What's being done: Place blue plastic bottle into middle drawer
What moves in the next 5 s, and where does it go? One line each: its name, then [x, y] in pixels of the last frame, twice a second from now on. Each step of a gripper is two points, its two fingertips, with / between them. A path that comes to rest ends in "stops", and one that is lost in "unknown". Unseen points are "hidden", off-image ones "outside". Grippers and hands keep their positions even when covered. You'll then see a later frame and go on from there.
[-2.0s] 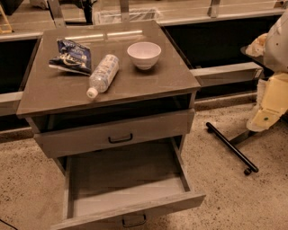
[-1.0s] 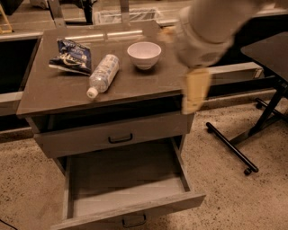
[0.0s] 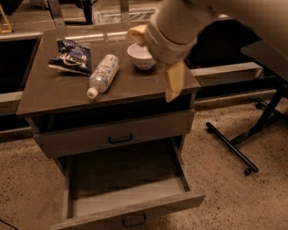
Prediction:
clear plastic bottle with blue label: [104, 75] [104, 75] [104, 75] [102, 74] [96, 73] [111, 71] [127, 69] [152, 80] [150, 82] [147, 89] [144, 96]
robot gripper with yellow fingers: [169, 101]/[127, 33] [144, 83]/[90, 43] [125, 84]/[67, 65] [113, 88]/[75, 80] [103, 86]/[79, 81] [116, 85]/[92, 72] [129, 84]/[106, 63] [152, 97]/[129, 76] [150, 100]/[127, 84] [147, 107]/[127, 94] [144, 115]/[127, 103]

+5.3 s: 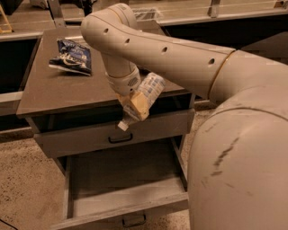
clear plastic bottle with blue label: [143, 100] [147, 111] [152, 121] [158, 133] [154, 144] [141, 160] [133, 167] [133, 164] [134, 160] [136, 163] [138, 167]
robot gripper with yellow fingers: [143, 119]/[126, 109] [146, 130]/[131, 117] [148, 141]/[135, 126] [152, 152]/[141, 134] [147, 161]/[138, 141] [133, 173]/[125, 152] [123, 177]/[119, 156] [123, 172]/[121, 152] [123, 168]/[124, 147] [126, 169]/[128, 150] [129, 172]/[131, 154]

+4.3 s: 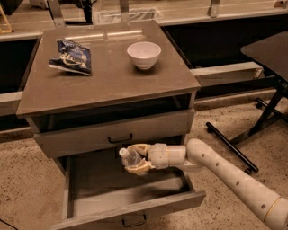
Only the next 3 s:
clear plastic bottle with blue label: [135, 162] [137, 165] [140, 167] [142, 169] [143, 170] stops
robot gripper with yellow fingers: [125, 168]/[126, 149] [128, 171]/[130, 153] [130, 172]/[133, 154] [133, 177]/[135, 154] [135, 181]/[137, 152] [137, 184]/[140, 150] [139, 188]/[142, 148]

